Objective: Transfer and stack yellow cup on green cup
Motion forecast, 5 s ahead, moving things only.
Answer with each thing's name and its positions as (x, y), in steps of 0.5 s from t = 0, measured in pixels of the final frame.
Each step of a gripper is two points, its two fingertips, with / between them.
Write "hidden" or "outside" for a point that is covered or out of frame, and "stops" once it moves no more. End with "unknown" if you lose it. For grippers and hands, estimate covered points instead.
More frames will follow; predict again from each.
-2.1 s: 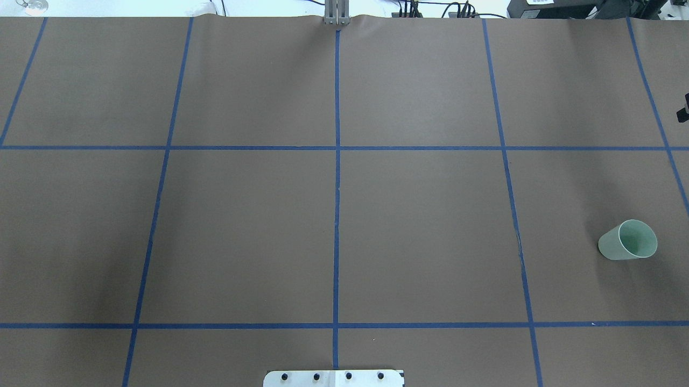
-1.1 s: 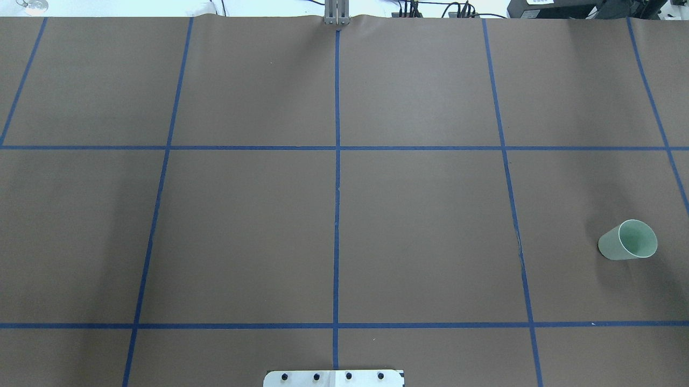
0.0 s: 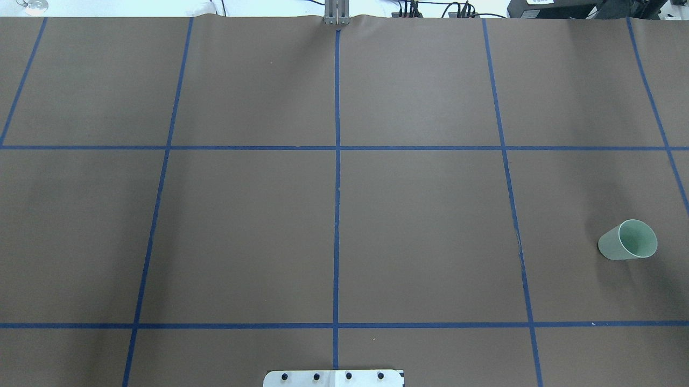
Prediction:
robot's right gripper: outside (678, 149)/outside (673, 150)/outside (670, 151)/outside (669, 153)/outside (665, 156)/outside (658, 159)/outside (650, 161)/(688, 163) stops

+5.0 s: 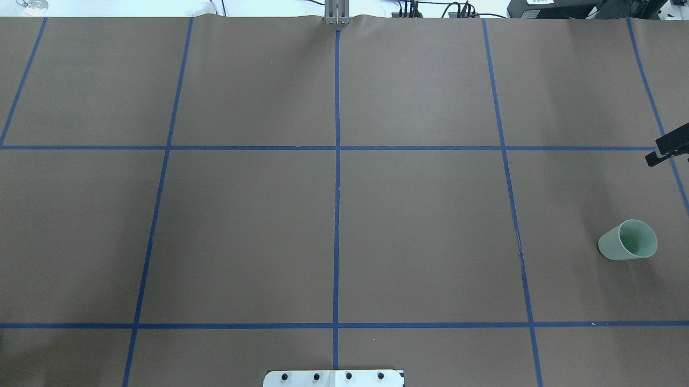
yellow cup: hidden hidden hidden hidden hidden hidden hidden (74, 139) (199, 118) (314, 135) (357, 151)
robot's left gripper: outside outside outside outside outside outside outside (103, 137)/(130, 123) (224, 124)/(252, 120) (319, 146)/(347, 150) (361, 163)/(386, 176)
robot's right gripper: (650, 162)/(688, 164) (649, 161)/(688, 163) (644, 160)/(684, 164) (639, 160)/(679, 165) (634, 157)/(674, 162) (630, 153)/(670, 158) (624, 143)/(665, 149) (610, 130)/(653, 133) (552, 121)/(594, 126) (459, 126)/(502, 135) (406, 130)/(448, 138)

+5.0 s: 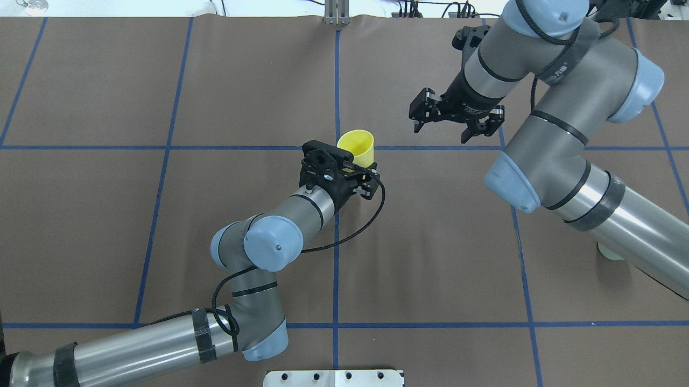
yellow cup: (356, 151) (371, 165) (373, 167) (372, 167) (370, 167) (368, 169) (370, 169) (371, 169) (397, 163) (446, 152) (509, 157)
robot's left gripper: (360, 163)/(386, 175) (366, 165)/(389, 184) (366, 162)/(388, 183) (366, 161)/(388, 182) (363, 161)/(385, 182) (363, 165)/(385, 185) (363, 165)/(386, 186) (364, 165)/(386, 186) (362, 163)/(389, 187) stops
robot's right gripper: (407, 129)/(450, 138) (389, 139)/(431, 146) (381, 153)/(423, 159) (378, 164)/(420, 168) (378, 165)/(417, 170) (380, 167)/(412, 171) (380, 170)/(409, 174) (389, 174)/(394, 174) (391, 166)/(394, 167) (427, 137)/(429, 137) (532, 157)/(534, 158)

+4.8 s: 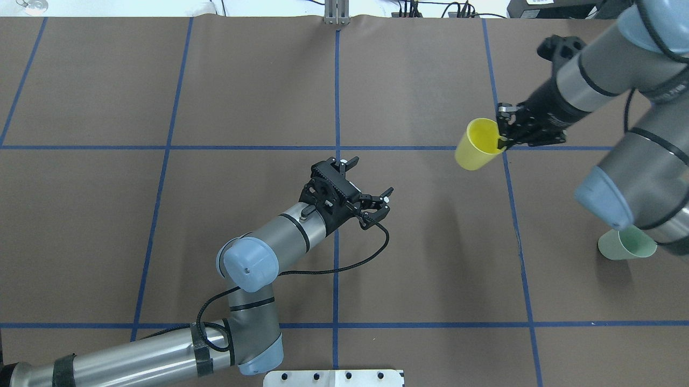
yellow cup: (479, 144) (573, 184) (631, 212) (646, 222) (653, 228) (650, 232) (636, 236) stops
robot's left gripper: (362, 160)/(393, 189) (363, 161)/(394, 190) (361, 162)/(393, 190) (358, 160)/(391, 188) (359, 161)/(391, 188) (359, 161)/(392, 188) (358, 160)/(391, 187) (327, 138)/(362, 155) (265, 91)/(298, 99) (172, 62)/(205, 65) (46, 59)/(77, 61)
robot's right gripper: (497, 145)/(498, 146) (606, 190)/(608, 191) (659, 217)/(661, 217) (673, 227)/(675, 228) (679, 233)/(681, 234) (680, 234)/(682, 235) (666, 226)/(685, 235) (640, 211)/(687, 232) (621, 190)/(667, 211) (622, 146)/(666, 163) (669, 120)/outside

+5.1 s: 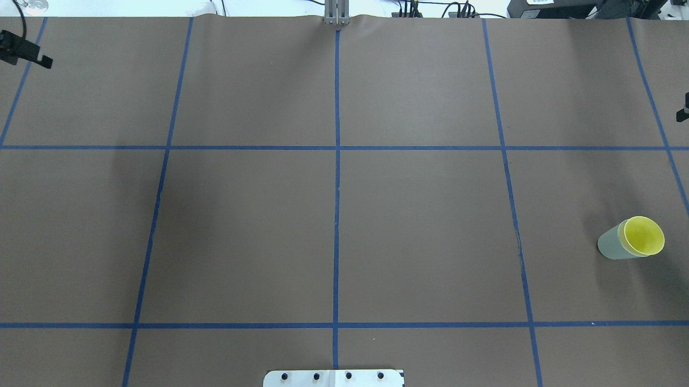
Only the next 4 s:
robot's left gripper: (21, 65)/(51, 69) outside outside outside outside outside outside outside outside
robot's right gripper: (680, 118)/outside outside outside outside outside stops

